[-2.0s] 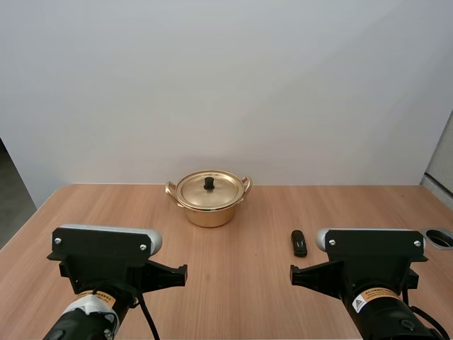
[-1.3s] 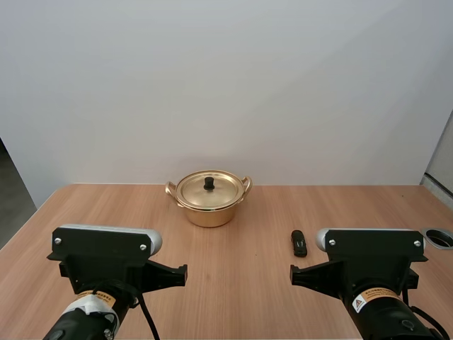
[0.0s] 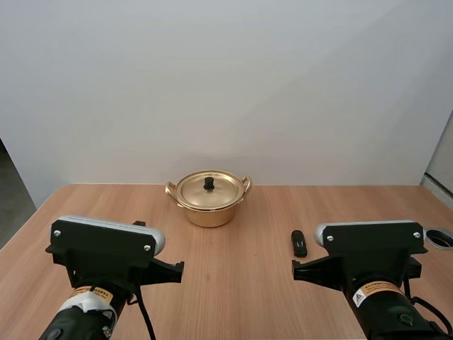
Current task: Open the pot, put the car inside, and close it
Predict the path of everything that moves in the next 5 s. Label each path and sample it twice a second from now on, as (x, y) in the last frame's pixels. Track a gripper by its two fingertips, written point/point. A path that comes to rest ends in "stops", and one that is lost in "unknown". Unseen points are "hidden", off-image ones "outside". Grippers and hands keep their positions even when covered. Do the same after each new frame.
gold pot lid with black knob: (210, 190) (210, 190) (210, 190) (210, 190) (210, 190) (210, 190) (210, 189) (210, 184) (207, 155) (199, 93) (194, 30)
black toy car: (299, 243) (299, 243) (299, 243) (299, 243) (299, 243) (299, 243) (299, 243) (299, 243) (298, 232) (294, 200) (257, 178)
robot's left gripper: (142, 230)/(142, 230) (140, 179)/(140, 179) (175, 134)/(175, 134) (188, 117)/(212, 130) (204, 164)/(222, 172) (206, 177)/(223, 185) (210, 182)/(218, 185) (210, 178)/(218, 181) (211, 159)/(220, 162) (202, 96)/(212, 100) outside/(209, 1)
robot's right gripper: (337, 242)/(337, 242) (336, 184)/(336, 184) (324, 180)/(324, 180) (284, 202)/(307, 195) (282, 216)/(308, 208) (282, 217)/(308, 210) (283, 220)/(309, 212) (284, 234)/(310, 227) (284, 252)/(309, 245) (293, 221)/(308, 218) (245, 158)/(258, 154)

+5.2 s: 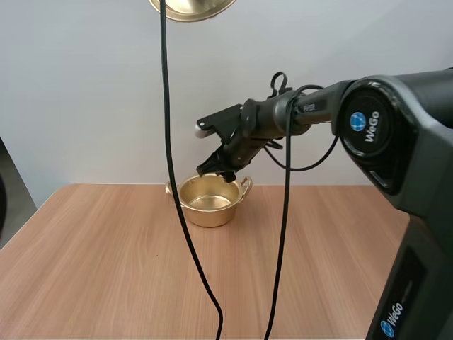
gold pot lid with black knob: (193, 0) (195, 0) (205, 25) (208, 108) (209, 166) (208, 182) (207, 186) stops
black toy car: (226, 172) (215, 200) (220, 203) (220, 203) (220, 203) (220, 203) hidden hidden hidden hidden hidden
robot's left gripper: outside outside (200, 12)/(213, 15) (207, 113)/(217, 116) (209, 163)/(218, 165) (207, 173)/(216, 175) (204, 172)/(219, 176) (175, 79)/(175, 79) (178, 60)/(178, 60) (138, 72)/(138, 72) (117, 149)/(117, 149)
robot's right gripper: (216, 173)/(228, 168) (208, 198)/(225, 190) (271, 156)/(271, 156) (314, 121)/(314, 121) (314, 123)/(314, 123) (314, 123)/(314, 123) (313, 124)/(313, 124) (303, 125)/(303, 125) (318, 100)/(318, 100) (308, 150)/(308, 150) (311, 178)/(311, 178)

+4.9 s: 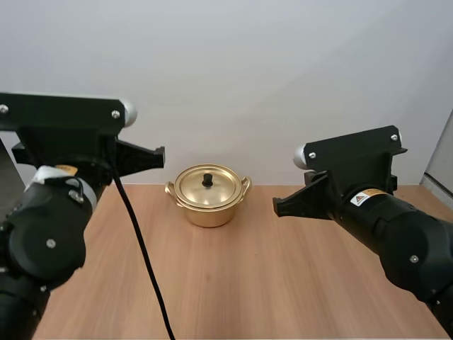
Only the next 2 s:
robot's left gripper: (116, 127)/(116, 127) (126, 199)/(126, 199) (140, 217)/(140, 217) (150, 245)/(150, 245) (152, 244)/(152, 244)
robot's right gripper: (309, 178)/(309, 178) (322, 196)/(322, 196) (318, 241)/(318, 241) (316, 252)/(316, 252) (316, 252)/(316, 252)

